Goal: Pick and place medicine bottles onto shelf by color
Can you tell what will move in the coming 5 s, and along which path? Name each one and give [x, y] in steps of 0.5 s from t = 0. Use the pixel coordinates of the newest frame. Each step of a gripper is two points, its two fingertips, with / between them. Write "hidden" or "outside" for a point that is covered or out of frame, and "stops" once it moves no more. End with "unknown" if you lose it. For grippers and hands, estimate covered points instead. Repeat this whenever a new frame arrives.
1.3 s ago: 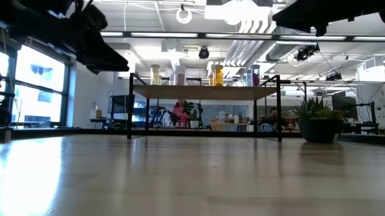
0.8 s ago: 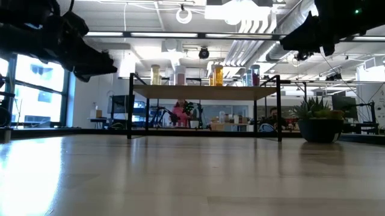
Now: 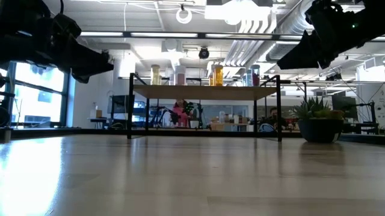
robot's right gripper: [276, 63]/[279, 66] [282, 47]/[282, 50] [291, 56]/[289, 61] [296, 58]/[293, 61] [302, 59]/[298, 63] [306, 56]/[301, 59] stops

